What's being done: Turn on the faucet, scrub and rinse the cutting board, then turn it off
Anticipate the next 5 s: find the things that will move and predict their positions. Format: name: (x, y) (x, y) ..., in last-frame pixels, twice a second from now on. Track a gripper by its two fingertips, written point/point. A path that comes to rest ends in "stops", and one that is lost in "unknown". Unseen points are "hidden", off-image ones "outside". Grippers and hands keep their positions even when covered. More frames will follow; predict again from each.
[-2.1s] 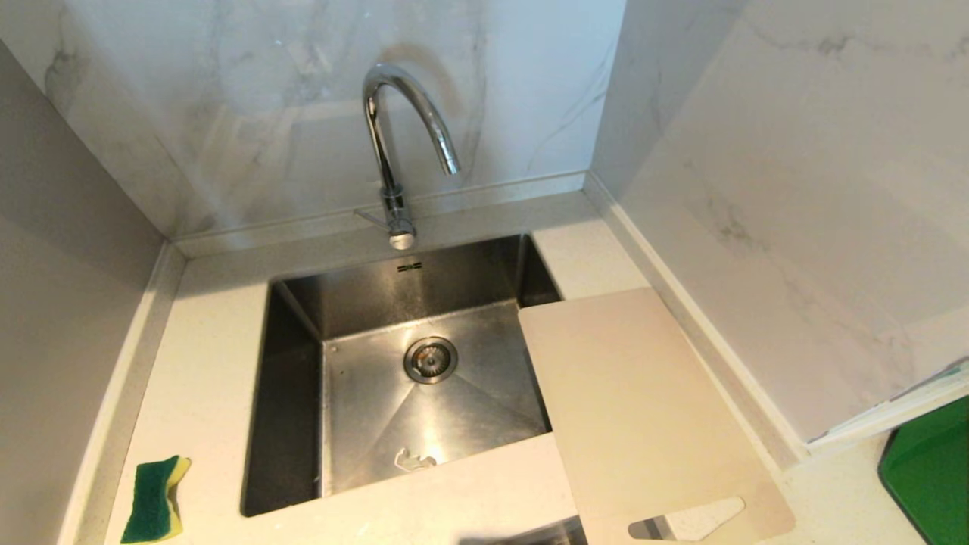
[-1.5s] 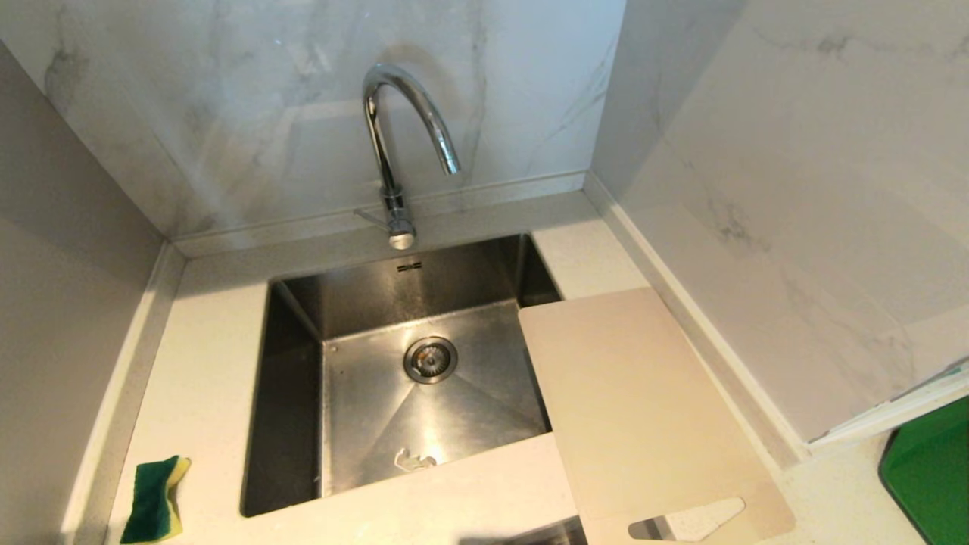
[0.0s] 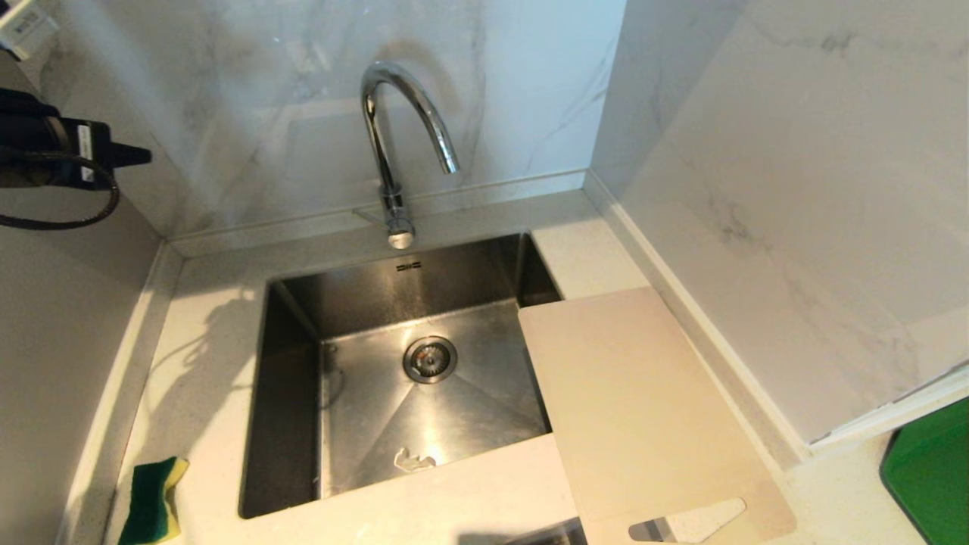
robot's left gripper: (145, 162)/(146, 162) (251, 181)/(253, 182) (326, 228)/(327, 228) (332, 239)/(333, 239) (344, 209)/(345, 209) (338, 196)/(356, 190) (320, 201)/(365, 182) (327, 213)/(380, 193) (329, 228)/(385, 209) (327, 239)/(383, 220) (327, 245)/(382, 226)

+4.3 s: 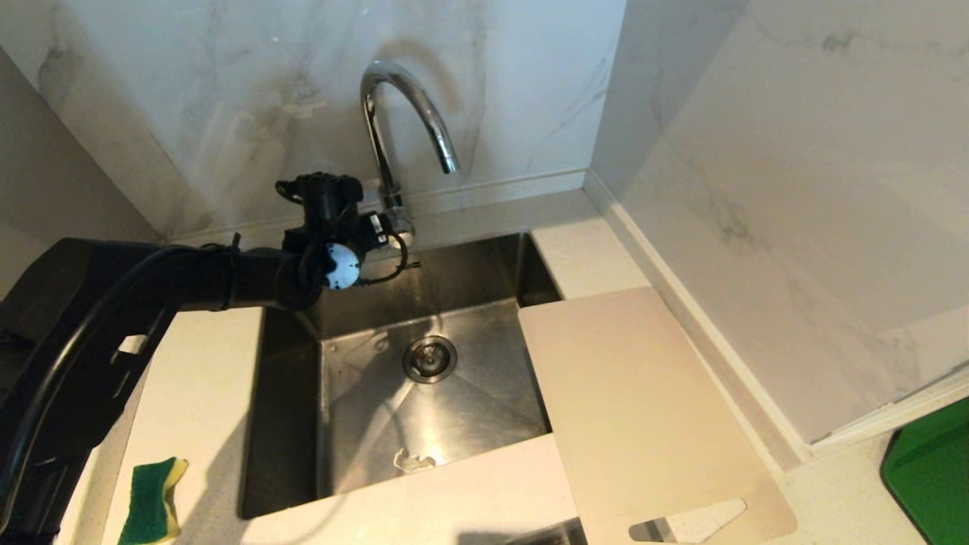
robot's left gripper: (327, 236)/(383, 216) (327, 244)/(383, 225) (325, 243)/(380, 224) (320, 231)/(376, 212) (316, 235)/(373, 218) (310, 244)/(368, 227) (312, 253)/(370, 236) (317, 261)/(375, 244) (320, 254)/(376, 235) (312, 222)/(371, 198) (286, 184)/(351, 155)

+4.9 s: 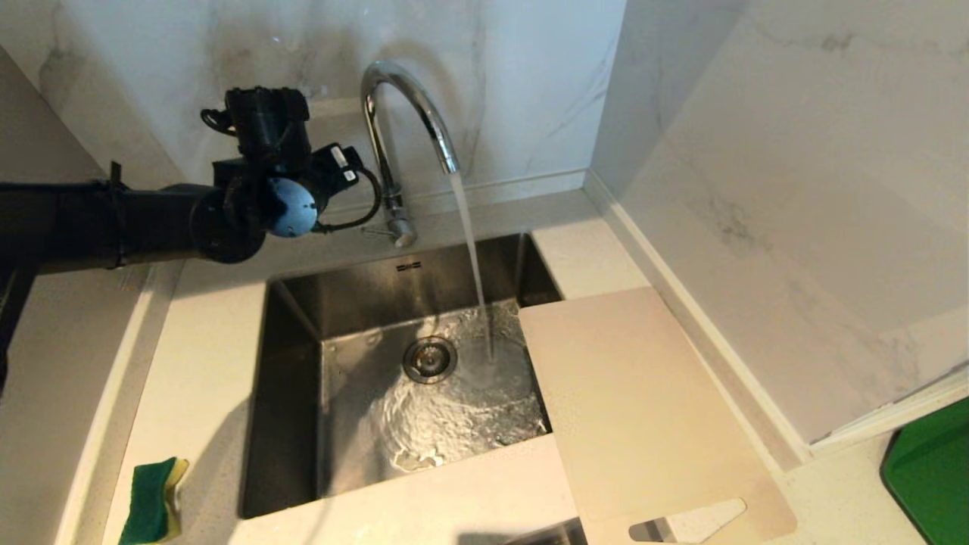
green and yellow sponge: (154, 501) (154, 501) (154, 501) (154, 501) (154, 501) (154, 501) (154, 501) (154, 501) (154, 501) (156, 496) (162, 438)
robot's left gripper: (290, 185)/(354, 155) (269, 204)/(309, 191) (219, 299)/(220, 298) (158, 435)/(160, 434) (135, 499)/(137, 498) (130, 511)/(141, 508) (109, 515)/(174, 493) (105, 523)/(188, 491) (114, 541)/(180, 514) (150, 521)/(154, 519) (161, 462)/(164, 460)

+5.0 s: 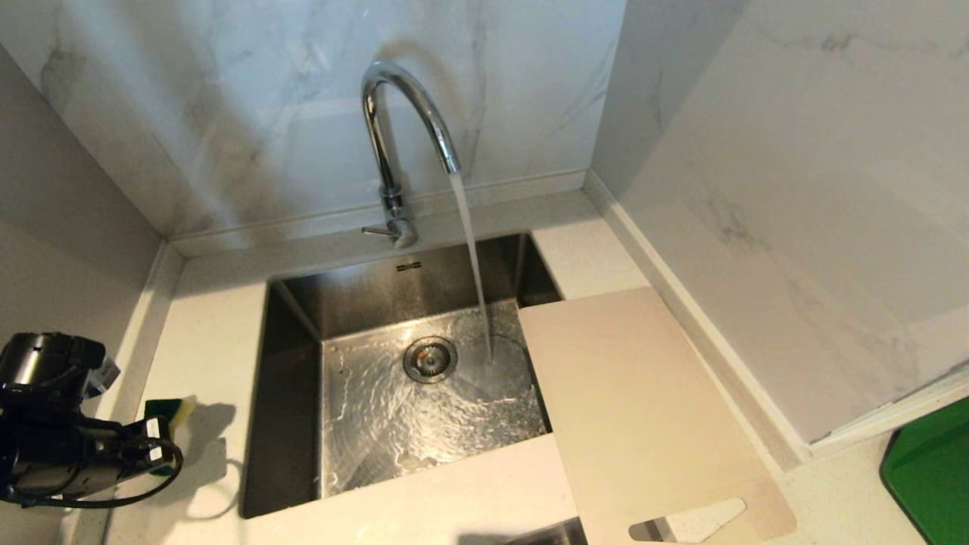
green and yellow sponge: (162, 438) (103, 350) (14, 299) hidden hidden hidden hidden hidden hidden hidden hidden
robot's left gripper: (161, 462)/(164, 460) (105, 379)/(108, 378) outside outside outside outside outside outside outside outside outside

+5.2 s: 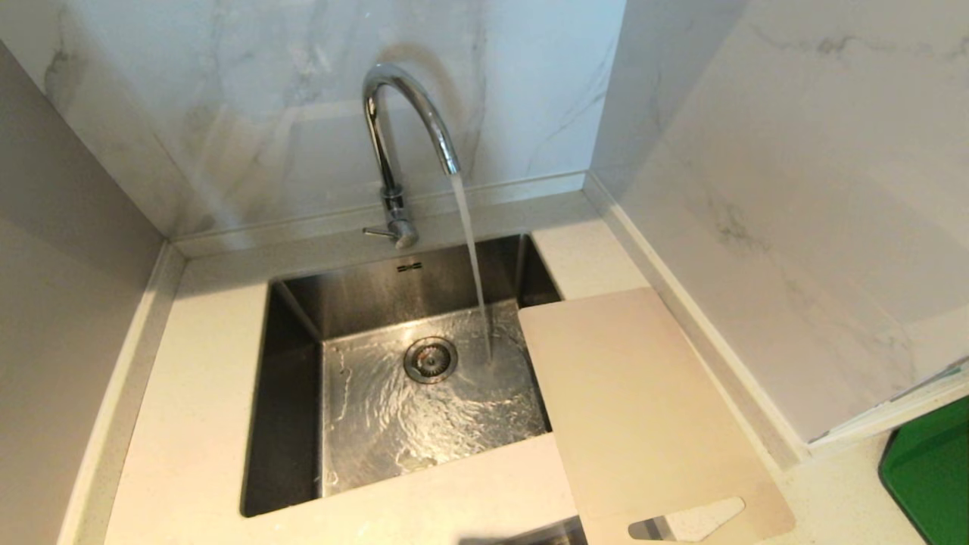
robot's right gripper: outside outside outside outside outside outside outside (845, 487)/(846, 486) (782, 469)/(783, 469) (760, 494)/(760, 493) (765, 529)/(765, 527)

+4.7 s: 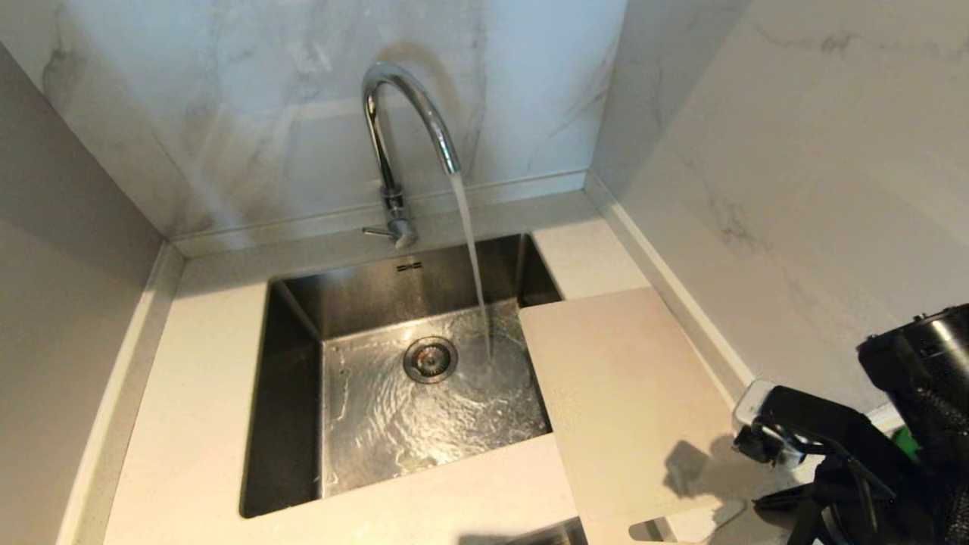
robot's right gripper: (766, 514)/(767, 513) (758, 534)/(759, 532) outside/(730, 508) outside/(724, 525) outside/(711, 528) outside outside outside outside/(669, 543) outside/(665, 534) outside/(660, 539)

